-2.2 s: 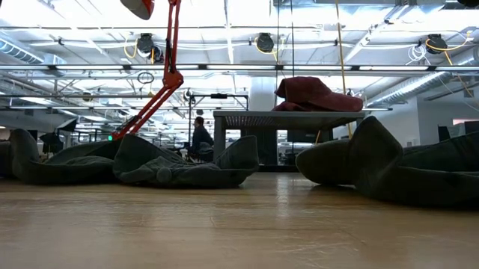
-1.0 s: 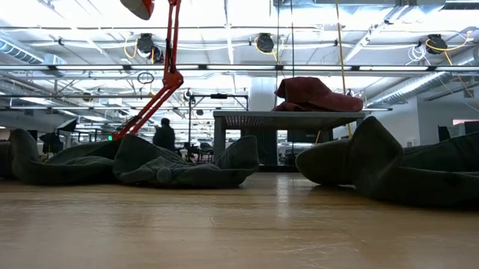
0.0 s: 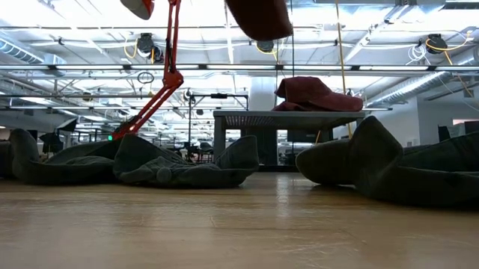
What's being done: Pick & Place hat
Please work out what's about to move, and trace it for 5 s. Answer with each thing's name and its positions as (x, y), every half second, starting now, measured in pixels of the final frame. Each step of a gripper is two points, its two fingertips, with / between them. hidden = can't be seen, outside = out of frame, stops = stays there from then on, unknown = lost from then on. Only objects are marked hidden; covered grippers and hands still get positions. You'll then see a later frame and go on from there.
maroon baseball cap: (259, 9) (299, 12) (306, 18) (309, 39) (312, 62) (311, 72) (309, 78) stops
robot's left gripper: outside outside outside outside (317, 32)/(317, 32) (305, 70)/(305, 70) (297, 70)/(300, 70) (274, 61)/(286, 54) (250, 73)/(266, 58) (212, 61)/(225, 45) (189, 25)/outside

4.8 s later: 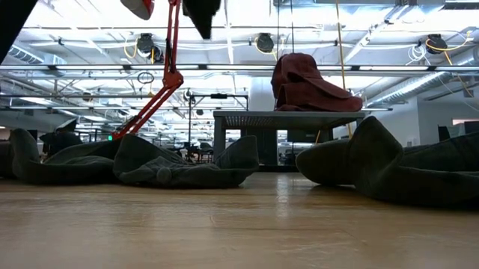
dark green baseball cap: (66, 160) (66, 160) (66, 160) (66, 160) (64, 159) (72, 113) (94, 61) hidden hidden hidden hidden
dark green baseball cap: (186, 165) (186, 165) (186, 165) (186, 165) (186, 165) (209, 161) (239, 159) (235, 164) stops
robot's left gripper: (201, 40)/(204, 16) (122, 36)/(98, 10) (35, 88)/outside outside outside (37, 112)/(37, 112) outside outside outside outside outside

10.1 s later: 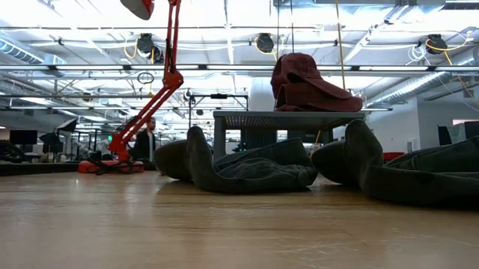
dark green baseball cap: hidden hidden hidden (303, 2) (246, 17) (232, 54) (247, 73) (247, 74) (249, 80) (248, 84) (249, 87)
robot's right gripper: outside outside outside outside outside (230, 10)/(230, 11) (250, 36)/(251, 36) (252, 34)/(252, 34) (257, 58)/(257, 58) (259, 62)/(258, 62) (270, 75)/(269, 75)

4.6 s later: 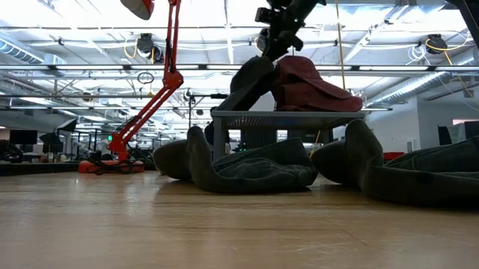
dark green baseball cap: (248, 84) (249, 87) (250, 91) (250, 93) stops
robot's right gripper: (260, 64)/(260, 64) (271, 80)/(270, 79) (276, 80)/(272, 77) (258, 52)/(260, 51) (252, 90)/(253, 89) (257, 86)/(257, 84) (262, 35)/(265, 41) outside/(324, 9) (386, 35)/(404, 45) (412, 105)/(437, 122) (406, 123)/(434, 147)

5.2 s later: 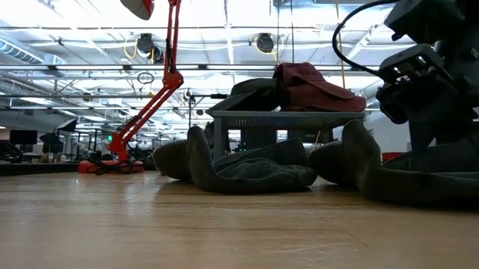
dark green baseball cap: (403, 168) (403, 165) (404, 154) (380, 102) (334, 22) hidden hidden hidden hidden hidden hidden
robot's right gripper: (412, 122)/(436, 144) (425, 129)/(426, 130) (400, 108)/(400, 109) (378, 56)/(377, 57) outside outside outside outside outside outside outside

